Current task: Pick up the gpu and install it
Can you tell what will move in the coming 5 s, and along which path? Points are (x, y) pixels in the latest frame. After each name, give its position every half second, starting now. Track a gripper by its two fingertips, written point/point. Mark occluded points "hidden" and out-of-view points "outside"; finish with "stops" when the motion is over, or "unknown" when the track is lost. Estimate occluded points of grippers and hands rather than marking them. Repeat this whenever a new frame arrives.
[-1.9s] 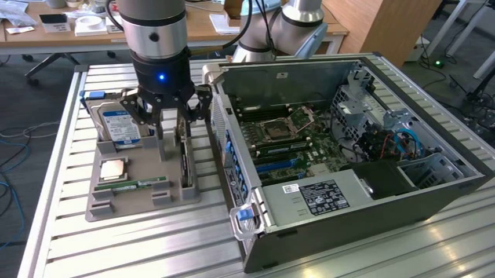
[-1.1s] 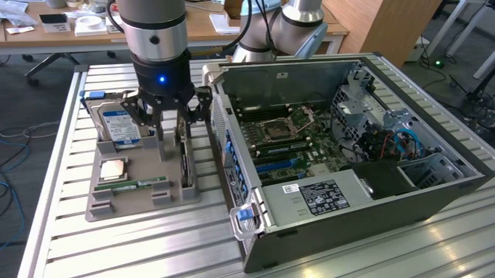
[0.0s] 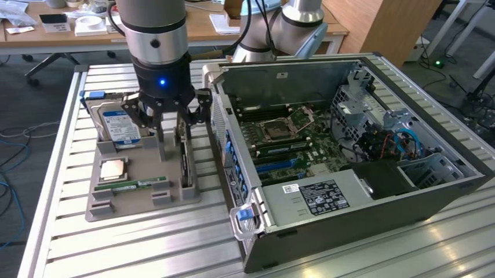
gripper: (188, 135)/(163, 137) (188, 136)/(164, 138) (188, 136)/(164, 139) (188, 137)/(164, 139) (188, 138)/(164, 140) (189, 140)/(164, 142) (189, 141)/(165, 143) (190, 141)/(166, 143) (191, 141)/(167, 144) stops

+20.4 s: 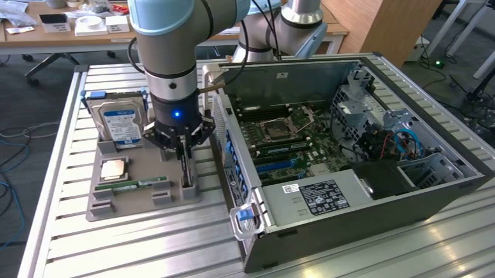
graphics card: (185, 155) (185, 155) (185, 154) (185, 154) (185, 154) (185, 154) (184, 152) (184, 150) (184, 147) (183, 144) (183, 140)
gripper: (188, 153)/(181, 154) (188, 153)/(181, 154) (188, 152)/(180, 153) (188, 152)/(180, 153) (188, 152)/(180, 153) (188, 152)/(180, 153) (188, 150)/(180, 151) (188, 148)/(180, 149) (187, 144)/(179, 145) (187, 141)/(179, 142) (187, 138)/(178, 139)

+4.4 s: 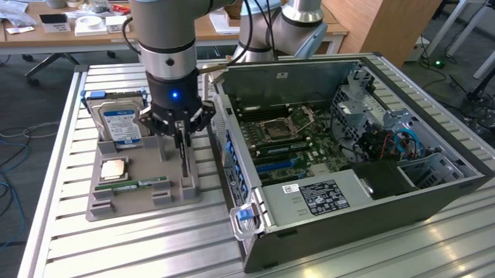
graphics card: (183, 144) (183, 141) (183, 137) (182, 134) (181, 130) (181, 125) (180, 120) (180, 114) (179, 108) (178, 102) (177, 97)
gripper: (187, 142)/(179, 143) (187, 138)/(179, 139) (186, 134)/(178, 135) (186, 131)/(177, 132) (186, 126)/(177, 127) (185, 122)/(176, 123) (185, 117)/(176, 117) (184, 111)/(175, 112) (183, 104)/(174, 105) (183, 98)/(173, 98) (182, 93)/(172, 94)

